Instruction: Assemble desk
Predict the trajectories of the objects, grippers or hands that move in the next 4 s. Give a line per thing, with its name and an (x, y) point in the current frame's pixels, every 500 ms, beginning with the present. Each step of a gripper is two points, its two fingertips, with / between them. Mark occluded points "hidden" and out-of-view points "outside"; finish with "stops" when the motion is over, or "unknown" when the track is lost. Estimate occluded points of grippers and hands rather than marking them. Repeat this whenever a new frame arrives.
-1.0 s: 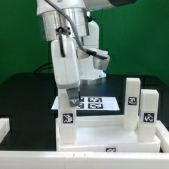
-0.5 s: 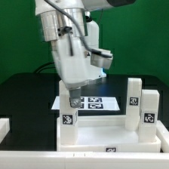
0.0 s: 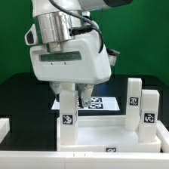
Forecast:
white desk top with attached legs: (108, 132) (108, 132) (109, 133) (110, 133) (110, 133) (110, 133) (110, 133) (112, 132) (114, 132)
gripper: (62, 102)/(83, 105) (57, 102)/(81, 103) (65, 101)/(74, 104) (74, 102)/(72, 105) (70, 99)/(84, 105) (60, 101)/(88, 103) (51, 103)/(83, 103) (62, 102)/(72, 103) (65, 101)/(67, 104)

